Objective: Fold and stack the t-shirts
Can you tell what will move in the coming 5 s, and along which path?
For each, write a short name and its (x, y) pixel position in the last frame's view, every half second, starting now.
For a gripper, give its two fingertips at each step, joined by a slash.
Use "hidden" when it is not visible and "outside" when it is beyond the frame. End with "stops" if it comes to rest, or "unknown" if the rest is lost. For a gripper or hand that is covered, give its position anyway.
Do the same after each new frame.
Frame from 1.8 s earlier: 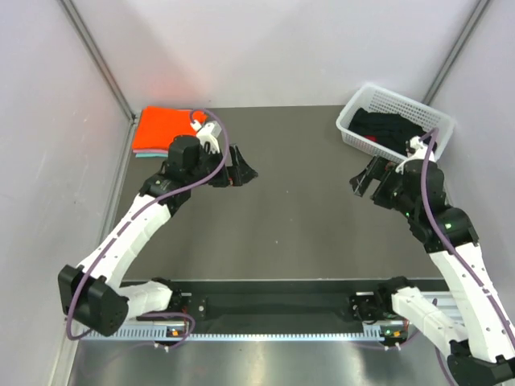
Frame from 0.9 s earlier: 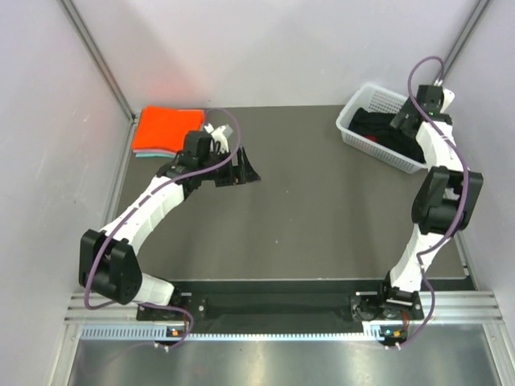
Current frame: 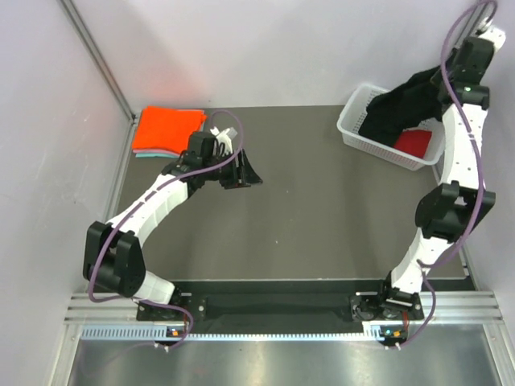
black t-shirt: (402, 106) (404, 77) (313, 221) (312, 223) (307, 209) (295, 206) (281, 205) (275, 205) (274, 205) stops
robot's left gripper: (251, 184)/(262, 181) (217, 158)/(237, 153) (232, 209)/(247, 204) (270, 238)/(285, 237) (275, 211)/(275, 211) (239, 132)/(239, 132) (240, 211)/(240, 211) (256, 197)/(256, 197) (263, 196)/(263, 196) (239, 216)/(239, 216) (226, 213)/(236, 214)
robot's right gripper: (443, 74)/(443, 74) (437, 32)/(438, 32) (352, 190)/(360, 197) (351, 219)/(362, 228) (348, 210)/(348, 210) (396, 129)/(396, 129) (380, 209)/(380, 209) (383, 203)/(383, 203) (384, 197)/(384, 197) (362, 214)/(371, 219) (350, 198)/(358, 205)

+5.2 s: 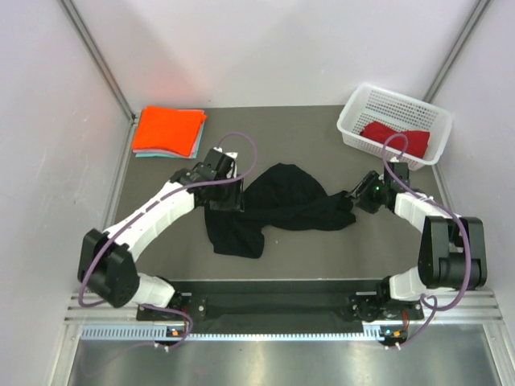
black t-shirt: (271, 207) (271, 207) (271, 207) (287, 196) (308, 164) (325, 193) (318, 225) (317, 230) (315, 229) (312, 228) (309, 227)
robot's left gripper: (231, 209)/(243, 210) (237, 239)/(254, 238) (247, 239)/(259, 238) (250, 231)/(250, 231) (234, 123)/(234, 123) (244, 177)/(244, 177) (257, 195)/(260, 195) (264, 188)/(274, 191) (271, 211)/(282, 218) (270, 209)/(271, 209) (218, 176)/(221, 176)
robot's right gripper: (348, 196)/(356, 203) (347, 188)/(354, 196) (346, 190)/(351, 194) (352, 187)/(352, 187) (439, 88)/(439, 88) (479, 126)/(479, 126) (404, 166)/(404, 166) (394, 166)/(394, 166) (391, 164)/(391, 164) (391, 165)/(391, 165) (394, 167)/(394, 167)

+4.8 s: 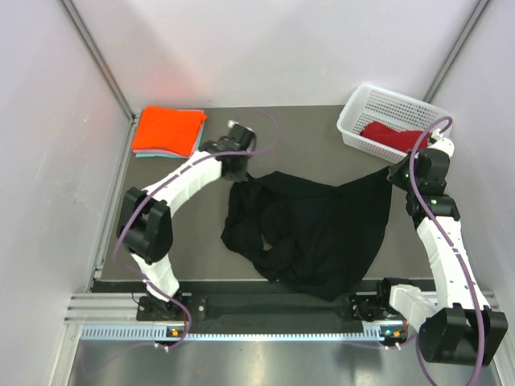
black t-shirt: (310, 228) (309, 226) (308, 226) (308, 226) (308, 226) (308, 226) (308, 226) (308, 177) (308, 126) (310, 165) (308, 147)
robot's left gripper: (238, 180)/(238, 180) (210, 170)/(220, 170) (231, 191)/(236, 193) (225, 208)/(232, 211) (226, 202)/(233, 205) (227, 203)/(233, 206) (230, 202)/(230, 202) (224, 157)/(224, 157) (162, 50)/(162, 50) (152, 117)/(152, 117) (190, 95)/(190, 95)
robot's right gripper: (394, 167)/(394, 167) (393, 168)/(393, 168) (391, 167)/(391, 167) (389, 166)/(389, 166) (388, 166)/(388, 166) (389, 166)/(389, 166) (389, 168)/(389, 168) (390, 149)/(390, 149) (455, 22)/(455, 22) (507, 127)/(507, 127) (416, 67)/(416, 67)

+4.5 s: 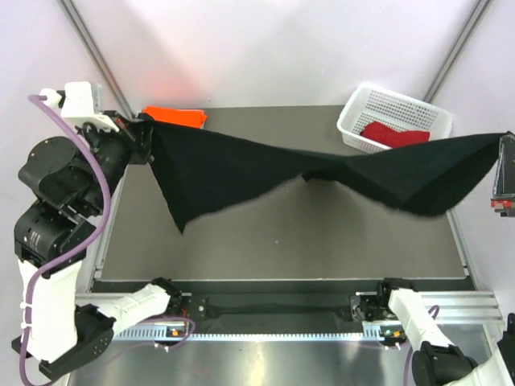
black t-shirt: (310, 168) (308, 145) (307, 123) (303, 118) (295, 144) (289, 169) (292, 196) (295, 222) (294, 114) (300, 122) (283, 164)
robot's left gripper: (153, 117)/(153, 117) (191, 94)/(191, 94) (171, 58)/(171, 58) (158, 138)/(158, 138) (179, 198)/(179, 198) (174, 133)/(174, 133) (103, 108)/(103, 108) (171, 104)/(171, 104) (171, 43)/(171, 43) (140, 115)/(140, 115) (175, 200)/(175, 200)
robot's right gripper: (509, 128)/(509, 128) (411, 66)/(411, 66) (423, 12)/(423, 12) (416, 109)/(416, 109) (380, 195)/(380, 195) (414, 136)/(414, 136) outside (439, 65)/(439, 65) (430, 6)/(430, 6) (428, 79)/(428, 79) (382, 204)/(382, 204)

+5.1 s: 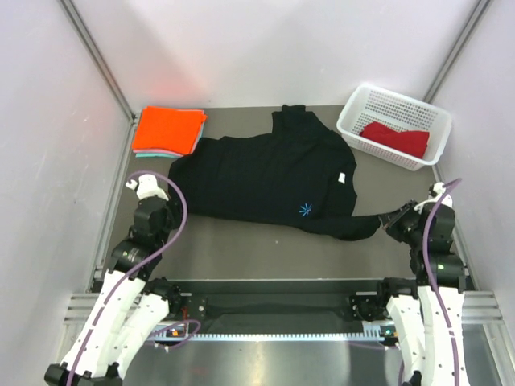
black t-shirt: (276, 175) (277, 176) (277, 178) (278, 180) (278, 181) (282, 158) (284, 140) (275, 179) (274, 183) stops
robot's left gripper: (179, 207)/(179, 207) (178, 217)/(178, 217) (172, 221)/(172, 221) (170, 221)/(170, 221) (175, 220)/(175, 220) (163, 132)/(163, 132) (156, 136)/(156, 136) (173, 201)/(173, 201) stops
robot's right gripper: (383, 215)/(383, 215) (382, 224)/(382, 224) (400, 228)/(400, 228) (391, 231)/(391, 231) (374, 182)/(374, 182) (390, 94)/(390, 94) (385, 128)/(385, 128) (354, 227)/(361, 234) (351, 237)/(357, 246) (348, 238)/(351, 245) (349, 238)/(351, 245)

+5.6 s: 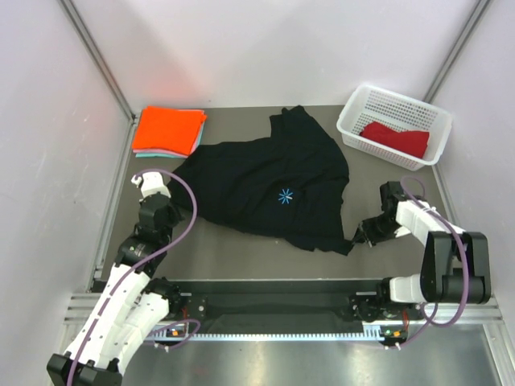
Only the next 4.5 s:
black t-shirt: (274, 183) (274, 138) (275, 172) (288, 217) (301, 130) (292, 95) (262, 156) (263, 167) stops
robot's left gripper: (171, 203)/(171, 203) (144, 106)/(144, 106) (71, 132)/(71, 132) (165, 108)/(165, 108) (149, 47)/(149, 47) (146, 129)/(146, 129) (146, 199)/(146, 199) (147, 208)/(147, 208) (155, 208)/(155, 208) (162, 207)/(162, 207)
robot's right gripper: (355, 242)/(355, 242) (438, 107)/(438, 107) outside (400, 69)/(400, 69) outside (406, 66)/(406, 66) (360, 214)/(360, 214) (360, 231)/(360, 231) (367, 231)/(367, 231) (353, 199)/(353, 199)

